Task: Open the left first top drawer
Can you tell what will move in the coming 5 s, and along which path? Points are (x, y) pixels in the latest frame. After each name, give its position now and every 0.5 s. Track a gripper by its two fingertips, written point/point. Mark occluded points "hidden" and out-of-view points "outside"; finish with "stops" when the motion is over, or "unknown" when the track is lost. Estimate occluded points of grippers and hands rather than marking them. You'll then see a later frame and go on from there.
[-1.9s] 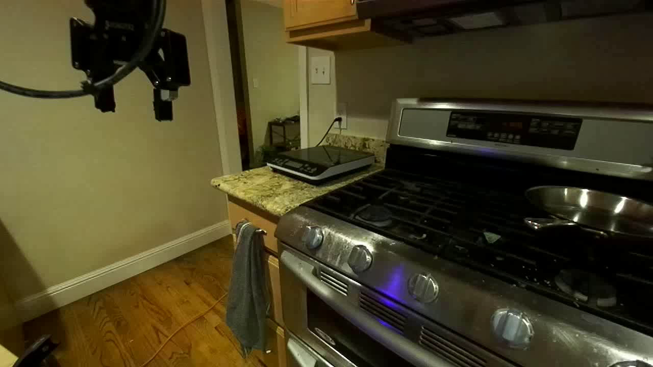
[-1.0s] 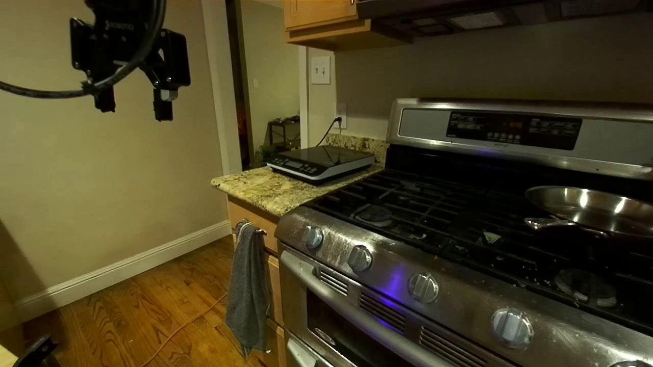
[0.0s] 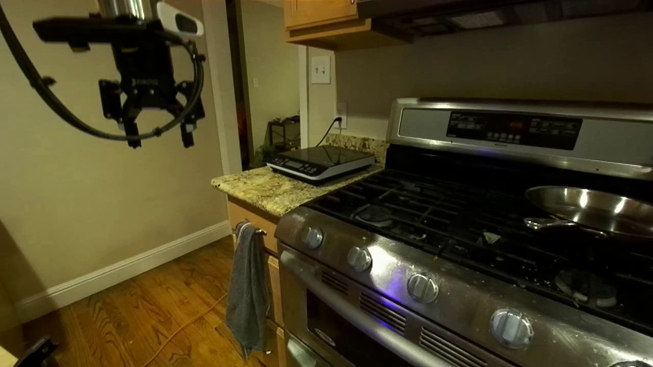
gripper: (188, 145)/(139, 145) (182, 164)/(135, 167) (185, 171)/(139, 174) (200, 204)/(159, 208) (199, 219)/(159, 224) (200, 217)/(161, 223) (210, 219)/(174, 230) (219, 219)/(187, 231) (220, 217)/(189, 230) (227, 221)/(197, 234) (231, 220)/(202, 235)

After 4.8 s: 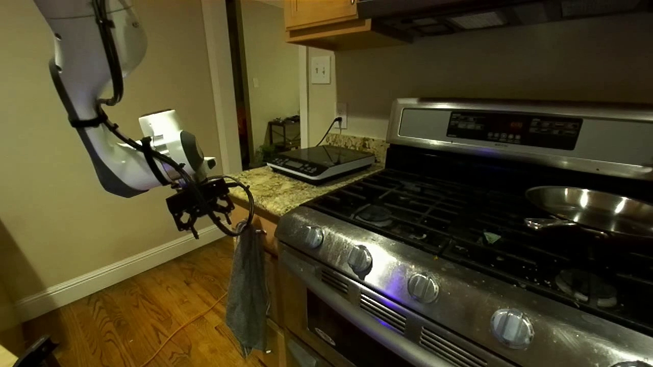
gripper: (228, 223)/(199, 236) (232, 215)/(206, 231) (233, 221)/(208, 238) (240, 222)/(217, 240) (247, 224)/(226, 242) (248, 226)/(232, 240) (245, 228)/(240, 232) (239, 234)/(238, 235) (238, 234)/(230, 241) (247, 221)/(229, 238) (249, 222)/(228, 242)

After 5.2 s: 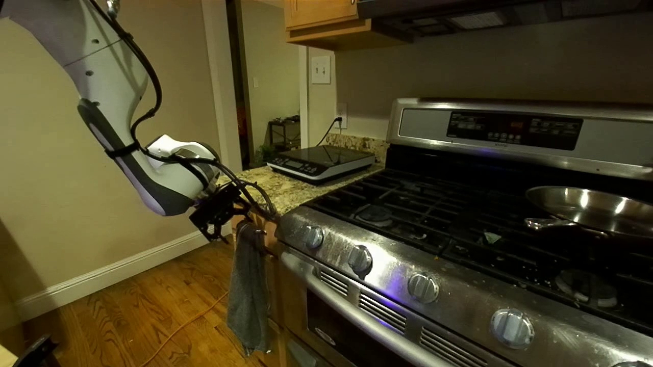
gripper: (249, 223)/(228, 242) (250, 223)/(228, 242) (243, 216)/(223, 236) (242, 208)/(226, 230) (250, 216)/(233, 238) (255, 223)/(237, 244) (247, 216)/(229, 237) (246, 218)/(228, 239) (252, 223)/(234, 243) (252, 226)/(242, 239) (251, 228)/(245, 234)

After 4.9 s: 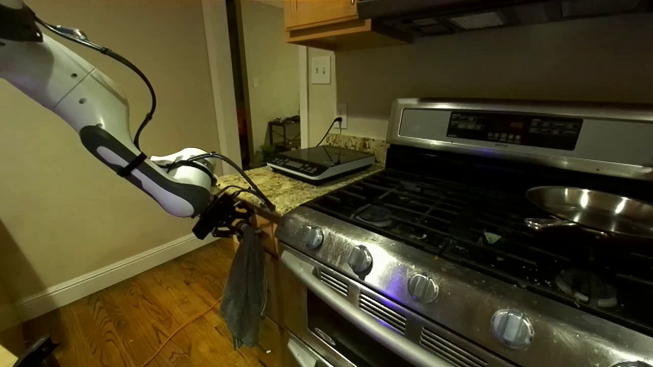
gripper: (251, 227)/(245, 235) (251, 228)/(245, 234) (247, 228)/(242, 235) (245, 229)/(240, 236) (246, 228)/(241, 235) (246, 228)/(242, 235) (222, 235)/(217, 242) (184, 253)/(175, 265) (206, 229)/(191, 253) (232, 218)/(217, 242) (243, 217)/(228, 240)

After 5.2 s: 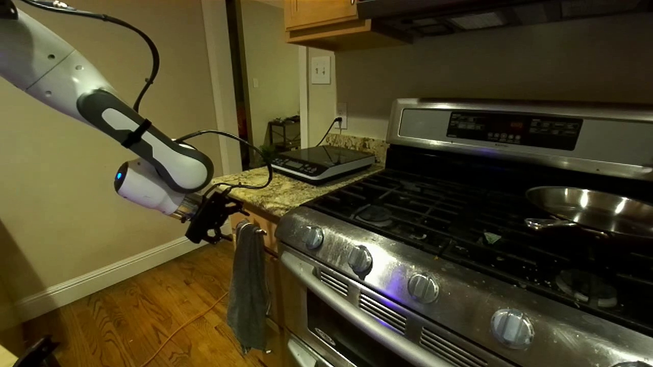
gripper: (245, 217)/(230, 240) (250, 224)/(239, 239) (252, 228)/(244, 238) (252, 229)/(248, 235) (252, 229)/(248, 235) (240, 230)/(236, 237) (173, 264)/(172, 266) (179, 248)/(168, 261) (211, 225)/(193, 249) (231, 210)/(215, 234) (231, 211)/(215, 234)

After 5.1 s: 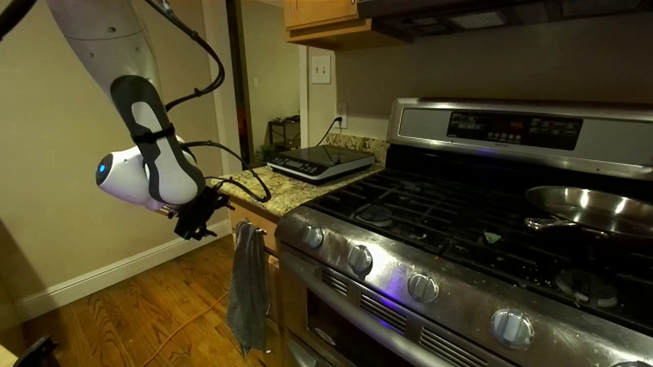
wooden drawer with metal handle: (254, 224) (254, 224) (254, 224) (254, 224) (254, 224) (254, 224) (254, 224) (254, 224) (253, 227) (252, 231) (239, 239)
gray dish towel: (248, 291) (248, 291) (248, 291) (248, 291) (248, 291) (248, 291) (247, 291) (246, 291) (242, 294) (238, 298) (217, 309)
gripper: (231, 211)/(215, 235) (236, 218)/(220, 241) (236, 218)/(220, 241) (236, 218)/(220, 241) (237, 219)/(221, 242) (248, 222)/(232, 245) (251, 224)/(242, 237) (250, 227)/(246, 233) (249, 227)/(246, 233) (241, 230)/(238, 236) (213, 242)/(209, 249)

